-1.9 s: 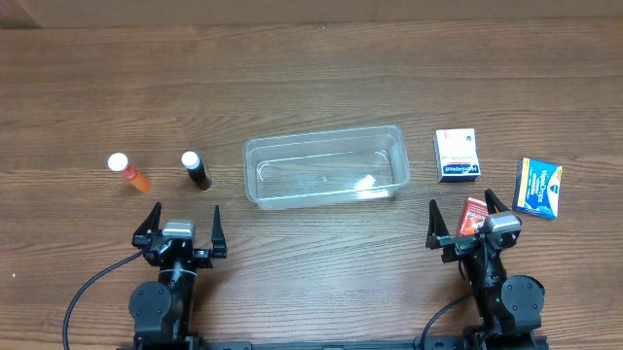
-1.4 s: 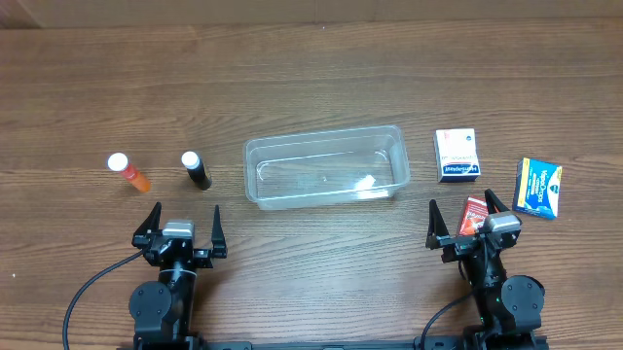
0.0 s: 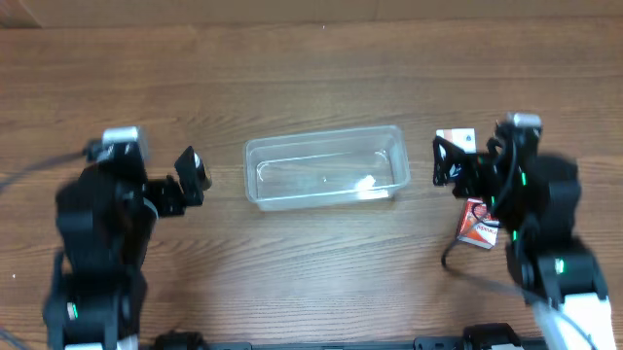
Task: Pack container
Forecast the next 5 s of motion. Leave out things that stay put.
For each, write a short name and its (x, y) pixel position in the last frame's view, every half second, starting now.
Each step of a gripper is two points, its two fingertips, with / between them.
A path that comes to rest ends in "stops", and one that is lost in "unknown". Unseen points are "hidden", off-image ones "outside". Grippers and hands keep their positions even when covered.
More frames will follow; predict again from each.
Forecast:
dark bottle with white cap: (196, 170) (196, 170) (196, 170) hidden hidden (266, 169) (257, 168) (256, 174) stops
orange tube with white cap: hidden (128, 172) hidden hidden hidden (128, 172) (128, 172) hidden hidden (128, 172) (157, 163)
robot's left gripper: (126, 155)/(189, 150) (152, 159)/(206, 151) (173, 167)/(215, 158) (188, 169)/(199, 166) (264, 147)/(277, 147) (249, 156)/(260, 156) (251, 150)/(265, 150) (240, 150)/(279, 149) (83, 154)/(140, 124) (108, 188)/(151, 162) (128, 174)/(136, 169)
robot's right gripper: (436, 140)/(487, 141) (430, 152)/(480, 159) (427, 154)/(476, 161) stops

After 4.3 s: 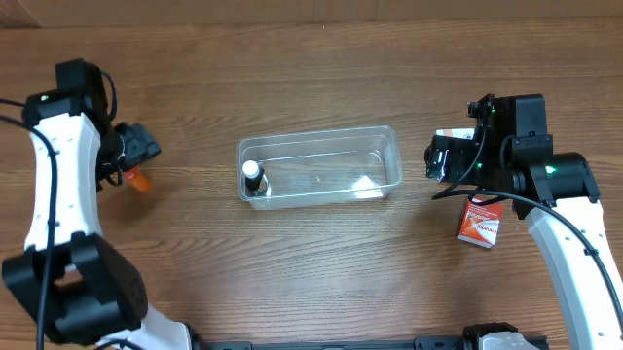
orange tube with white cap: (128, 172) (138, 169) (185, 154) (234, 165) (255, 186) (256, 192) stops
white Hansaplast box: (457, 156) (457, 156) (457, 156) (457, 156) (457, 156) (457, 156) (457, 156) (457, 156) (457, 156) (431, 132) (385, 137)
robot's left gripper: (102, 187)/(148, 159) (121, 176)/(141, 165) (146, 171)/(155, 166) (241, 170)/(252, 169) (252, 184)/(262, 184) (242, 186)/(276, 187) (212, 129)/(266, 126) (120, 131)/(177, 107) stops
robot's right gripper: (427, 156)/(476, 162) (427, 157)/(477, 163) (427, 157)/(477, 163) (427, 157)/(477, 163) (427, 157)/(477, 163) (427, 157)/(477, 163) (432, 152)/(483, 160) (449, 140)/(495, 144) (434, 156)/(477, 159) (441, 162)/(470, 164) (355, 150)/(389, 145)

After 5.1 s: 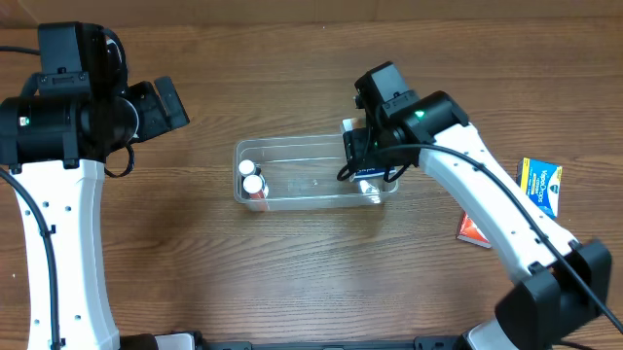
white Hansaplast box: (368, 150) (365, 161) (362, 172) (361, 176) stops
blue and yellow VapoDrops box: (537, 188) (537, 188) (537, 188) (537, 191) (536, 195) (466, 188) (377, 177) (321, 176) stops
robot's right gripper: (351, 158)/(385, 154) (348, 173)/(379, 170) (343, 143)/(391, 139) (539, 157)/(586, 183) (512, 182)/(553, 204) (513, 180)/(542, 198) (358, 135)/(393, 129) (302, 168)/(333, 165) (300, 171)/(345, 166) (488, 133)/(537, 161) (457, 199)/(499, 222)

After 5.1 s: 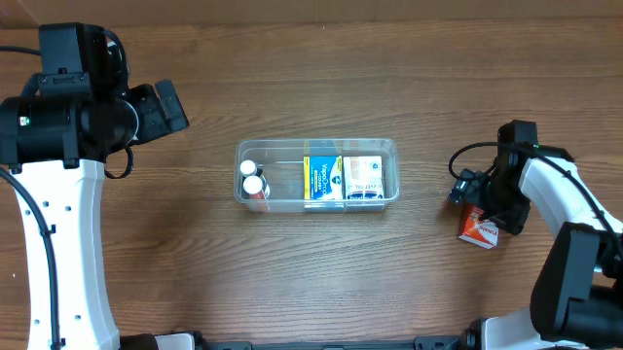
red Panadol box: (481, 223) (493, 225) (485, 222) (472, 217) (463, 214) (462, 214) (442, 133) (415, 144) (388, 161) (370, 173) (370, 173)
robot's left gripper: (123, 132)/(179, 111) (123, 132)/(179, 111) (123, 132)/(179, 110) (123, 132)/(179, 110) (123, 132)/(179, 110) (123, 132)/(179, 110) (123, 132)/(179, 110) (123, 132)/(179, 111) (123, 132)/(179, 111) (145, 105)/(205, 96) (138, 131)/(200, 124)
robot's right gripper: (455, 202)/(497, 224) (454, 207)/(495, 229) (449, 174)/(494, 194) (450, 193)/(495, 210) (444, 205)/(487, 221) (445, 210)/(475, 222) (432, 137)/(463, 143) (355, 175)/(383, 171) (349, 158)/(394, 150) (432, 50)/(486, 63) (470, 91)/(527, 112)

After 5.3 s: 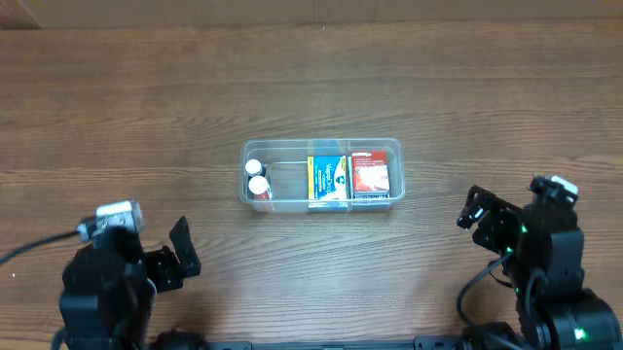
robot's left gripper: (121, 231)/(183, 219) (125, 258)/(184, 241) (125, 258)/(184, 241) (124, 258)/(184, 241) (124, 258)/(184, 241) (123, 268)/(182, 250) (134, 208)/(188, 196) (167, 206)/(219, 206) (162, 206)/(214, 205) stops
robot's right gripper: (473, 190)/(522, 214) (475, 191)/(523, 216) (461, 200)/(509, 210) (435, 200)/(486, 194) stops

